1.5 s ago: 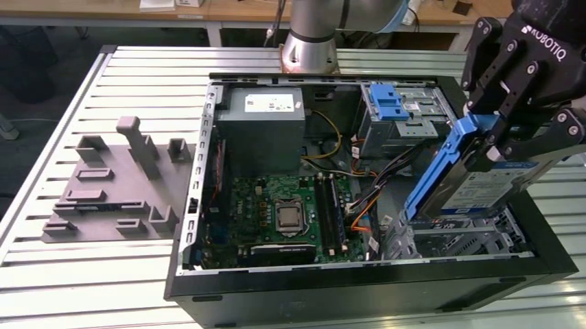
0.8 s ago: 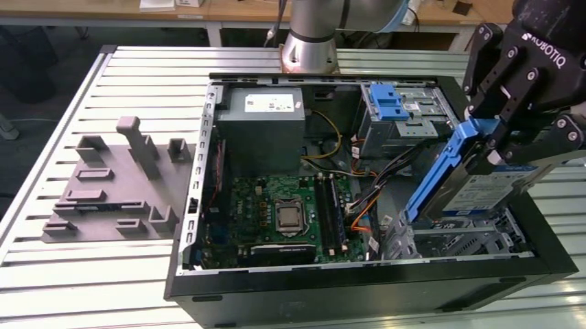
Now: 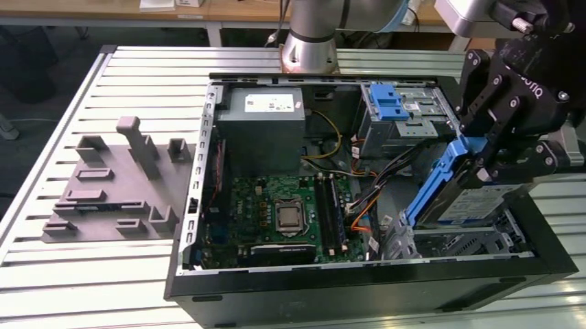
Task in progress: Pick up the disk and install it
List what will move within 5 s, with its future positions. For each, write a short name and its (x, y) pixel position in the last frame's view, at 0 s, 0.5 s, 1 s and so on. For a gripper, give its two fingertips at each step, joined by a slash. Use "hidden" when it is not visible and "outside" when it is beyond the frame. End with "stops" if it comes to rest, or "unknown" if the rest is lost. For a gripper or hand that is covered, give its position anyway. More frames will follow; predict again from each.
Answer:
hard disk in blue caddy: (472, 186) (462, 199) (451, 213) (441, 226) (431, 239) stops
gripper: (457, 160)/(467, 182) (455, 162)/(466, 183) (456, 162)/(466, 184) (451, 134)/(486, 203) (451, 134)/(487, 203) (451, 135)/(486, 202) (451, 138)/(483, 201) (452, 146)/(478, 197) (454, 153)/(472, 191) (456, 163)/(467, 184) (461, 173)/(461, 173)

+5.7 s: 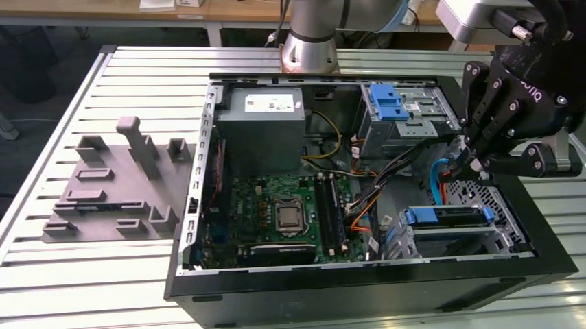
gripper: (462, 173)/(462, 173) (462, 172)/(462, 173) (462, 171)/(462, 171) (466, 170)/(466, 170) (470, 169)/(471, 170) (474, 168)/(474, 169) (474, 167)/(474, 168) (474, 167)/(474, 168) (473, 165)/(473, 165) (470, 161)/(471, 162) (469, 159)/(469, 159)

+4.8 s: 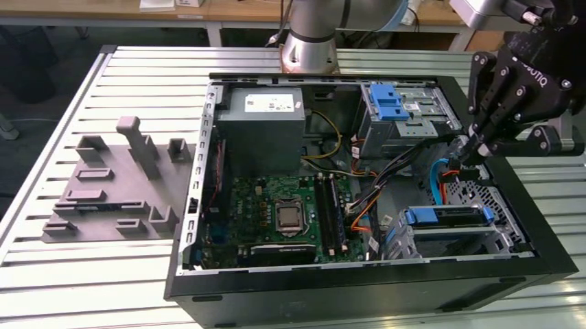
gripper: (469, 159)/(469, 160) (469, 159)/(469, 159) (469, 159)/(469, 159) (467, 156)/(468, 157) (465, 153)/(466, 153) (464, 150)/(464, 151) stops

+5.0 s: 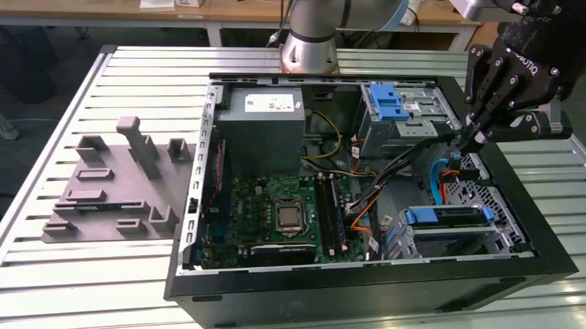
gripper: (466, 147)/(466, 148) (467, 147)/(467, 148) (475, 147)/(475, 148) (481, 151)/(481, 151) (486, 158)/(486, 158) stops

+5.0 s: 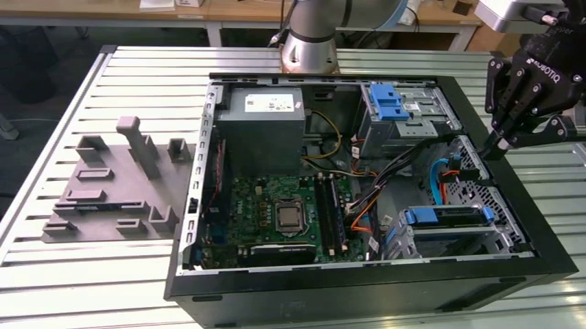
gripper: (489, 155)/(489, 155) (489, 155)/(489, 156) (488, 156)/(488, 157) (485, 156)/(485, 156) (483, 155)/(483, 155) (482, 158)/(482, 158) (481, 162)/(481, 163) (479, 164)/(479, 164) stops

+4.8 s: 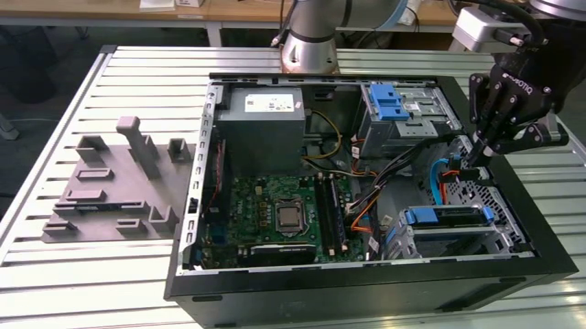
gripper: (476, 162)/(476, 163) (476, 164)/(476, 165) (472, 161)/(478, 169) (470, 164)/(475, 172) (466, 163)/(474, 174) (464, 165)/(472, 177) (463, 166)/(472, 177) (466, 170)/(469, 173) (466, 172)/(469, 175) (468, 179)/(470, 183) (469, 182)/(471, 186)

